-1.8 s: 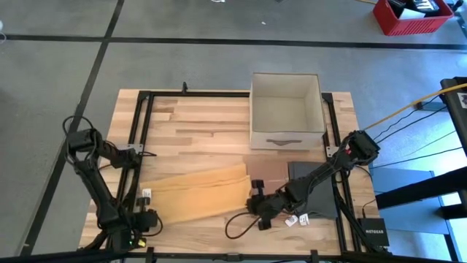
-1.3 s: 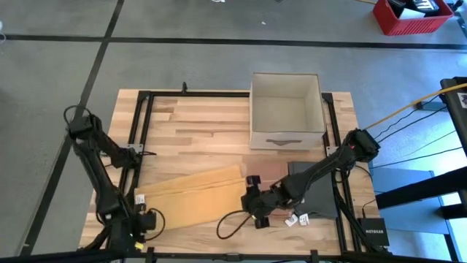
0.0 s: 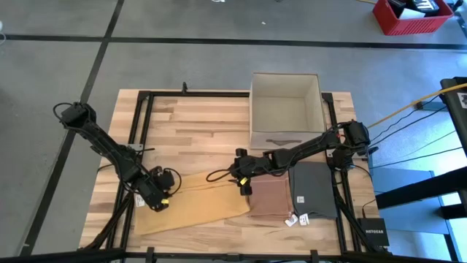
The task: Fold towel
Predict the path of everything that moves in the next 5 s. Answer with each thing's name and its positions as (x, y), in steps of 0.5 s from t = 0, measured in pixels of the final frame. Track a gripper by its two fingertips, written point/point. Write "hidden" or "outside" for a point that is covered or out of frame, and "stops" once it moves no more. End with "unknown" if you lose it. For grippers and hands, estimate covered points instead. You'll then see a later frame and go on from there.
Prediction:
robot's right gripper: (228, 180)/(228, 170) (228, 180)/(228, 170) (236, 186)/(234, 176) (238, 185)/(237, 176) (242, 195)/(241, 186) (243, 195)/(242, 186) (240, 189)/(240, 186) (241, 190)/(241, 185) (242, 189)/(241, 181) (243, 199)/(241, 192) (244, 195)/(243, 188)

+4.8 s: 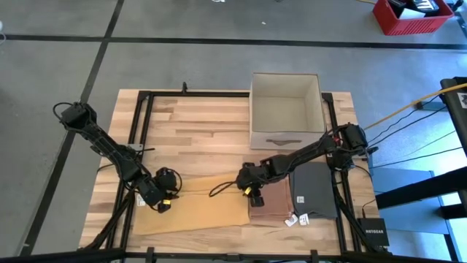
robot's left gripper: (178, 191)/(178, 197) (178, 191)/(179, 197) (178, 191)/(179, 197) (177, 196)/(177, 202) (157, 197)/(158, 203) (157, 196)/(157, 202) (152, 199)/(152, 205) (150, 203)/(149, 209) (148, 209)/(148, 211) (149, 213)/(149, 213) (144, 195)/(144, 195)
robot's right gripper: (243, 196)/(242, 189) (245, 196)/(243, 189) (243, 198)/(242, 192) (243, 195)/(243, 195) (242, 194)/(242, 193) (241, 189)/(241, 189) (241, 188)/(241, 188) (241, 187)/(241, 187) (241, 187)/(241, 187) (239, 182)/(239, 182) (238, 167)/(238, 167)

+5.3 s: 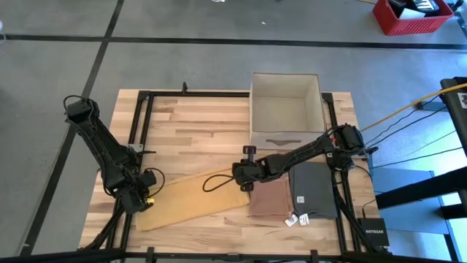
robot's left gripper: (147, 191)/(147, 192) (150, 190)/(152, 196) (150, 212)/(151, 217) (140, 215)/(141, 220) (170, 192)/(172, 198) (195, 184)/(196, 190) (196, 182)/(197, 188) (199, 187)/(200, 193) (196, 192)/(197, 198) stops
robot's right gripper: (238, 165)/(238, 165) (240, 171)/(240, 162) (224, 199)/(222, 189) (229, 197)/(229, 188) (236, 186)/(237, 176) (250, 186)/(253, 177) (261, 189)/(262, 179) (244, 185)/(247, 177) (241, 189)/(246, 182) (235, 192)/(240, 186) (230, 191)/(232, 187)

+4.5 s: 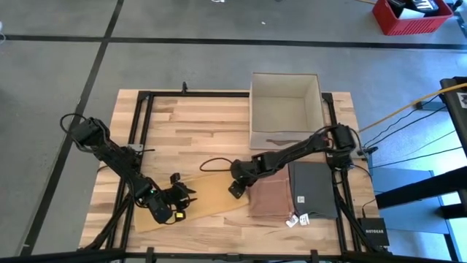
yellow towel: (190, 200) (189, 200) (192, 199) (193, 199) (186, 200) (182, 200) (184, 194) (187, 191) (187, 190) (188, 190) (191, 189)
robot's left gripper: (196, 193)/(197, 199) (197, 194)/(198, 200) (209, 187)/(210, 192) (215, 183)/(216, 188) (216, 184)/(217, 189) (206, 193)/(207, 198) (201, 191)/(202, 196) (211, 185)/(212, 191) (179, 193)/(180, 198) (188, 191)/(190, 196) (181, 199)/(183, 204)
robot's right gripper: (235, 192)/(240, 186) (230, 191)/(232, 187) (235, 185)/(235, 184) (238, 183)/(239, 182) (219, 180)/(219, 179) (217, 181)/(218, 179) (216, 181)/(216, 180) (208, 178)/(209, 177) (207, 179)/(208, 177) (195, 185)/(195, 184) (194, 186)/(194, 184)

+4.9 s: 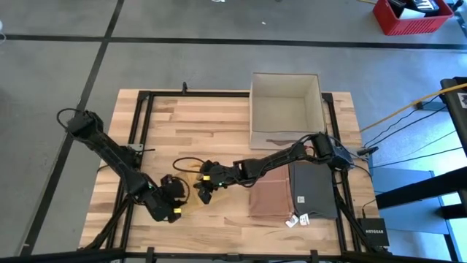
robot's left gripper: (186, 197)/(187, 203) (181, 196)/(183, 201) (181, 196)/(183, 201) (177, 201)/(178, 206) (183, 186)/(184, 192) (201, 182)/(202, 187) (182, 194)/(184, 199) (185, 182)/(187, 188) (195, 182)/(196, 187) (163, 189)/(164, 192) (186, 184)/(187, 186)
robot's right gripper: (194, 185)/(194, 184) (191, 184)/(192, 182) (191, 187)/(192, 186) (190, 192)/(194, 187) (196, 201)/(198, 193) (210, 194)/(210, 184) stops

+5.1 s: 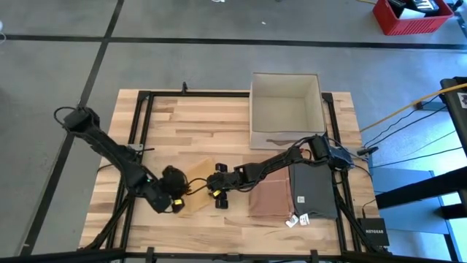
yellow towel: (193, 188) (192, 187) (191, 187) (192, 187) (192, 188) (198, 188) (204, 192) (205, 194) (203, 199) (202, 204) (202, 203)
robot's left gripper: (189, 187)/(190, 190) (169, 214)/(169, 215) (183, 197)/(183, 197) (172, 198)/(172, 198) (183, 193)/(183, 193) (184, 201)/(185, 201) (197, 215)/(197, 216) (192, 195)/(192, 196) (188, 208)/(188, 209) (189, 203)/(189, 203) (196, 169)/(197, 173)
robot's right gripper: (209, 194)/(210, 185) (209, 194)/(210, 185) (209, 194)/(210, 185) (209, 194)/(209, 185) (210, 196)/(210, 186) (218, 204)/(217, 194) (225, 189)/(223, 179) (222, 188)/(225, 179) (215, 189)/(216, 179) (215, 192)/(214, 182) (228, 205)/(228, 195)

